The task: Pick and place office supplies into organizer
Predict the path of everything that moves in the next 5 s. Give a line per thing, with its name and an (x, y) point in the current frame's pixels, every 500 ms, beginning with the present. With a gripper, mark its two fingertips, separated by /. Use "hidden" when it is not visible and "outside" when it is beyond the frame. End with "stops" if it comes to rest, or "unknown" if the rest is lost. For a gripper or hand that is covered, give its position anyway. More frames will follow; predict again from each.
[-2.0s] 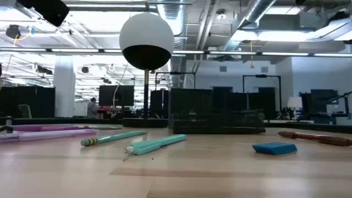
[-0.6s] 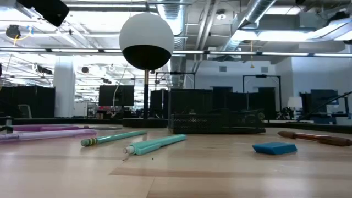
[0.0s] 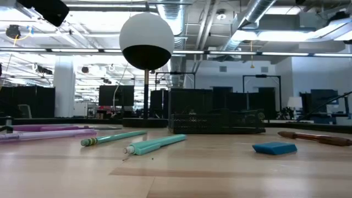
robot's left gripper: (67, 12)/(67, 12) (67, 12)/(67, 12) outside outside (87, 15)/(87, 15) (92, 17)/(92, 17) (101, 13)/(101, 13) (102, 22)/(102, 22) (103, 25)/(103, 25) (98, 43)/(98, 43) (96, 50)/(96, 50)

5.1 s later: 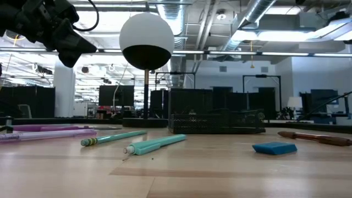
robot's left gripper: (96, 50)/(96, 50) (96, 50)/(96, 50) (89, 63)/(89, 63) (81, 75)/(81, 75) stops
robot's right gripper: outside outside outside outside outside outside outside outside (179, 6)/(179, 6) (162, 42)/(162, 42) (142, 40)/(143, 44)

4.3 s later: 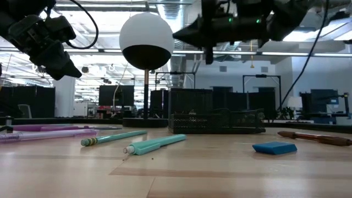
robot's left gripper: (80, 76)/(80, 76) (80, 76)/(80, 76) (80, 76)/(80, 76) (81, 76)/(81, 76) (87, 73)/(87, 73) (78, 82)/(78, 81) (90, 53)/(90, 49) (56, 85)/(55, 83) (38, 111)/(37, 112) (35, 126)/(34, 127) (32, 132)/(32, 133)
robot's right gripper: (172, 38)/(172, 38) (144, 31)/(144, 34) (147, 51)/(149, 55) (148, 51)/(148, 55) (148, 41)/(148, 48) stops

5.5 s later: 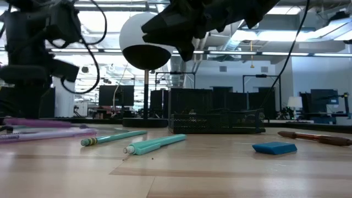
purple-handled scissors: (59, 124) (90, 89) (120, 53) (148, 38) (162, 54) (162, 55) (166, 52) (170, 63) (175, 62) (175, 71) (175, 82)
robot's left gripper: (35, 123)/(35, 123) (66, 58)/(66, 58) (92, 30)/(92, 30) (139, 34)/(139, 34) (148, 47)/(148, 47) (149, 42)/(149, 42) (154, 35)/(154, 35) (164, 42)/(164, 42) (168, 38)/(168, 38) (171, 33)/(171, 33) (167, 52)/(167, 52)
robot's right gripper: (143, 30)/(144, 37) (144, 10)/(144, 19) outside outside outside outside outside outside outside outside outside

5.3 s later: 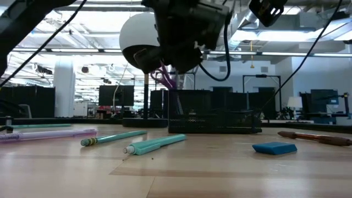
green pen: (37, 126) (37, 126) (37, 126) (37, 126) (37, 126) (37, 126) (37, 126) (37, 126) (37, 126) (41, 126) (46, 126)
robot's left gripper: (173, 64)/(173, 64) (175, 66)/(170, 68) (174, 48)/(169, 53) (163, 34)/(161, 38) outside (95, 34)/(97, 35) (77, 81)/(79, 82) (57, 111)/(60, 112) (58, 114)/(61, 114) (47, 124)/(51, 125) (75, 122)/(79, 121)
robot's right gripper: outside outside outside outside outside/(230, 5) (232, 23)/(232, 30) (227, 18)/(227, 25) stops

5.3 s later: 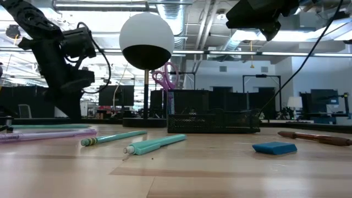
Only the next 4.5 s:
green pen: (48, 127) (49, 127) (61, 127) (123, 130) (127, 131) (131, 131) stops
translucent pink pen: (44, 135) (44, 135) (44, 135) (47, 135) (48, 135) (48, 135) (49, 135) (52, 136) stops
green pencil with yellow-striped ferrule: (114, 137) (114, 137) (114, 137) (114, 137) (114, 137) (114, 137) (114, 137) (115, 138) (121, 138) (126, 138)
robot's left gripper: (78, 121)/(80, 121) (63, 128)/(65, 129) (78, 127)/(79, 127) (134, 82)/(134, 82) (112, 101)/(112, 100) (95, 106)/(96, 104) (91, 136)/(91, 137) (80, 134)/(81, 135) (96, 138)/(97, 139) (98, 133)/(99, 134)

